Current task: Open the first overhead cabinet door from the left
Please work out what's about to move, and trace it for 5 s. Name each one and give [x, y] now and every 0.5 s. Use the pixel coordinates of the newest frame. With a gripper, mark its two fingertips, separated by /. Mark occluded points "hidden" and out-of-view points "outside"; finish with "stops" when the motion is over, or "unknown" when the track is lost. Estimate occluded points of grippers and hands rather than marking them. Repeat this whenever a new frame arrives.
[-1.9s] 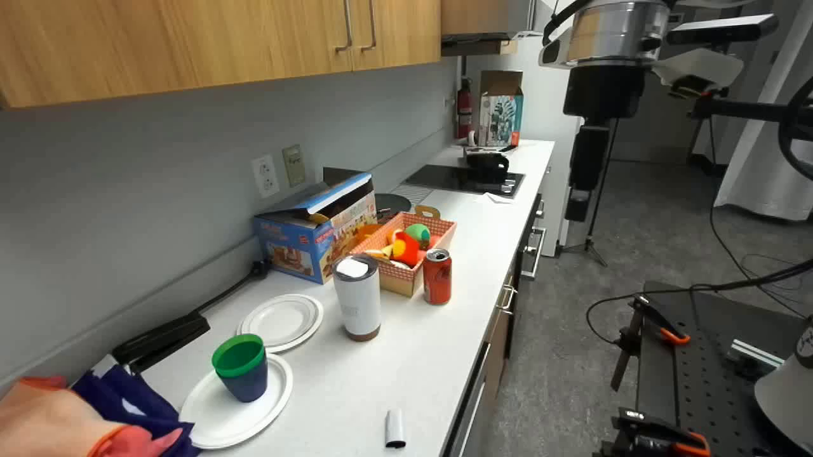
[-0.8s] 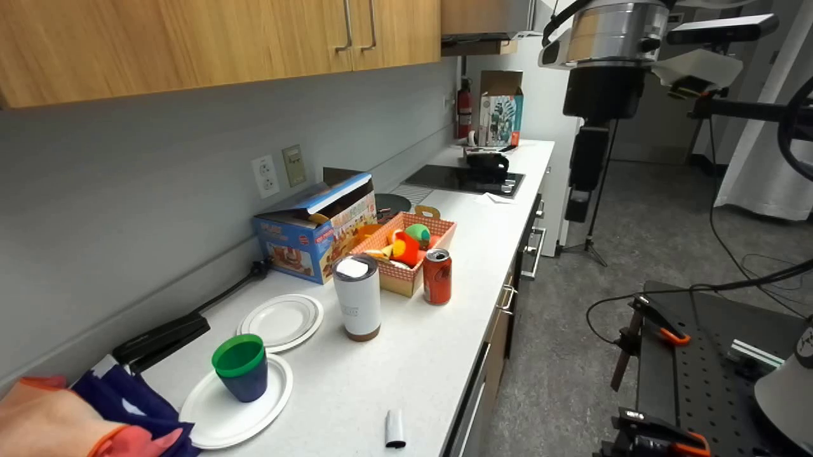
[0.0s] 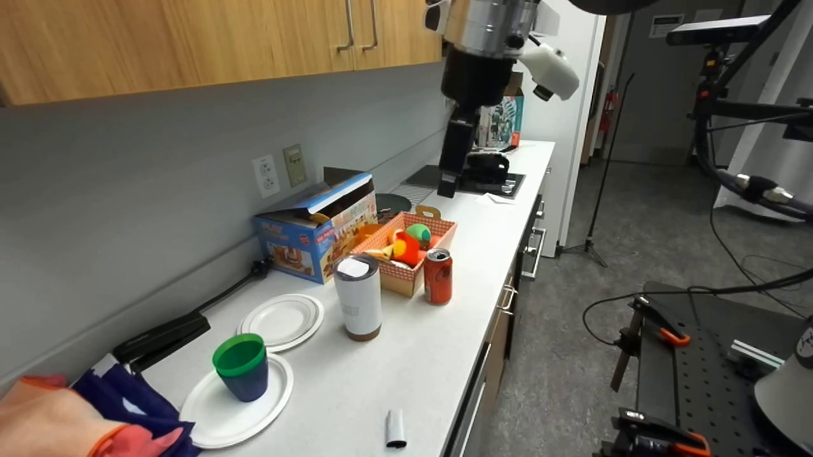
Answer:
gripper: [455, 166]/[445, 193] [459, 157]/[450, 187] [460, 74]/[448, 112] [440, 7]/[419, 45] outside/[407, 26] outside outside outside [351, 5]/[315, 4] [340, 7]/outside [345, 9]/outside

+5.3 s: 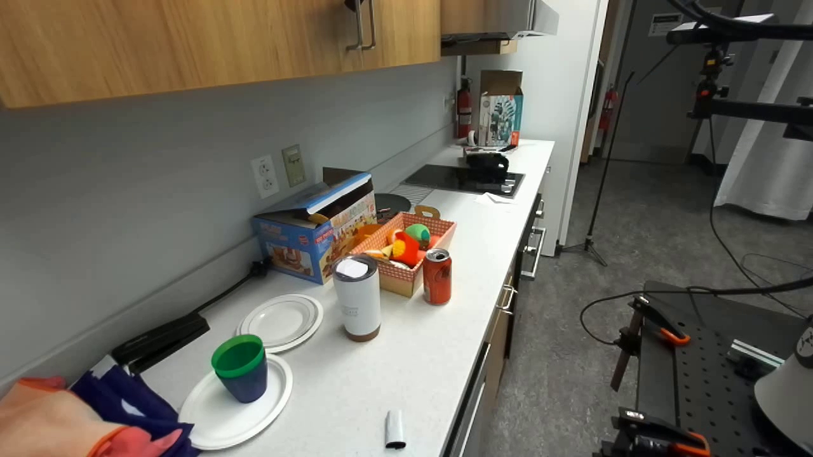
wooden cabinet door with metal handle: [171, 44] [183, 44] [195, 44] [200, 44] [203, 44] [207, 44] [207, 44] [211, 44] [222, 45] [234, 46] [252, 46]
gripper: [352, 9]/outside [374, 7]/outside [403, 3]/outside outside outside outside outside outside outside outside outside

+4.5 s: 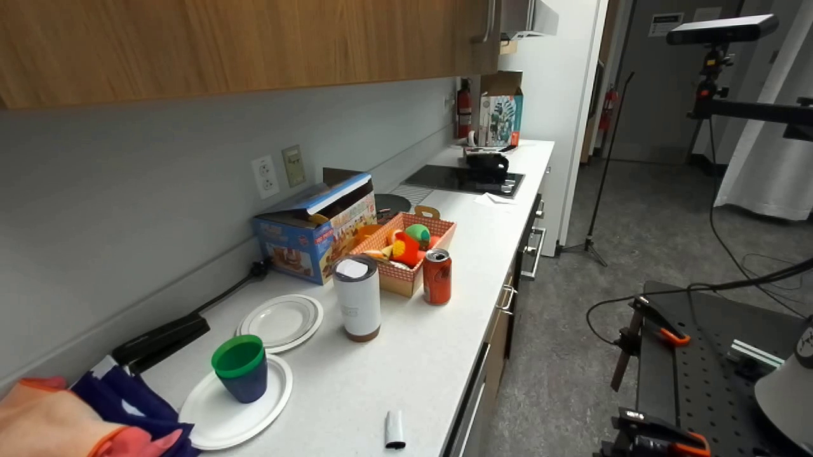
wooden cabinet door with metal handle: [235, 46] [253, 46] [281, 47] [309, 49] [338, 51] [356, 53] [375, 56] [362, 54] [355, 53] stops

